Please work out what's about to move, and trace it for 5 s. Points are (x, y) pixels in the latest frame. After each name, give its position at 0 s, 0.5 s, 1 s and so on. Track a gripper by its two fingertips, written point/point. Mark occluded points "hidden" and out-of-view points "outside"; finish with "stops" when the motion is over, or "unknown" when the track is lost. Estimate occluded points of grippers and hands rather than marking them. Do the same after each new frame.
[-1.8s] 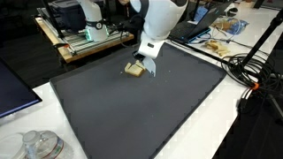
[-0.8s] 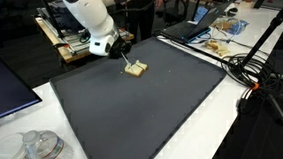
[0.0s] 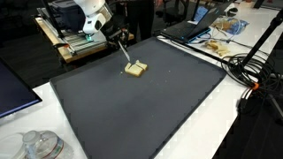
white knife: (124, 50) (131, 36) (129, 37) (125, 37) (122, 28) (131, 29) (130, 40) (131, 49) (132, 55) (133, 61) (133, 64)
gripper: (125, 52)/(125, 51) (133, 40)/(134, 40) (131, 41)/(132, 41) (128, 43)/(129, 43) (123, 35)/(124, 36) (132, 34)/(133, 34) (135, 42)/(135, 43) (136, 49)/(136, 49) (138, 53)/(138, 53) (138, 58)/(139, 58) (138, 61)/(139, 62)

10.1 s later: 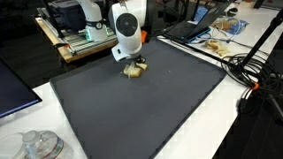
gripper: (134, 63)/(135, 63) (133, 65)/(133, 65) (133, 65)/(134, 65) (133, 65)/(134, 66) (133, 66)/(134, 66) (134, 66)/(135, 66) (131, 61)/(132, 61) (131, 58)/(131, 58) (134, 59)/(135, 60) (134, 59)/(135, 60) (132, 59)/(132, 60)

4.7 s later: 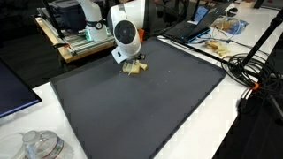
white knife: (132, 66) (131, 63) (130, 60) (134, 55) (134, 52) (134, 49) (136, 44) (142, 42) (142, 47) (141, 50) (139, 50)
gripper: (134, 59)/(134, 59) (130, 60)/(130, 60) (131, 56)/(131, 57) (135, 55)/(136, 55) (135, 54)/(135, 54) (135, 54)/(135, 54) (134, 49)/(135, 50) (139, 45)/(140, 46) (137, 52)/(138, 52) (137, 54)/(137, 54) (136, 54)/(136, 54)

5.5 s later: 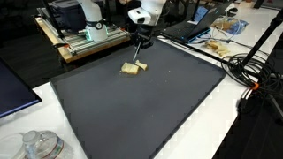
white knife: (137, 51) (137, 52) (136, 54) (134, 56) (126, 62) (122, 67) (118, 63) (119, 56) (122, 51) (126, 45) (137, 32)
gripper: (137, 53)/(137, 53) (135, 52)/(135, 52) (136, 53)/(136, 53) (137, 55)/(137, 55) (131, 61)/(131, 61) (128, 66)/(128, 66) (125, 65)/(126, 65) (126, 58)/(126, 58) (127, 55)/(128, 55) (129, 49)/(129, 49) (136, 38)/(136, 38)

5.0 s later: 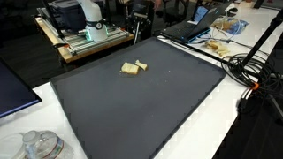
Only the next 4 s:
white knife: (137, 32) (141, 41) (144, 49) (143, 58) (142, 67) (139, 71) (135, 66) (134, 52) (137, 43)
gripper: (136, 38)/(136, 38) (139, 41)/(140, 41) (140, 50)/(141, 50) (143, 56)/(144, 56) (139, 63)/(140, 63) (134, 65)/(135, 65) (130, 62)/(131, 62) (129, 52)/(130, 52) (134, 42)/(135, 41)

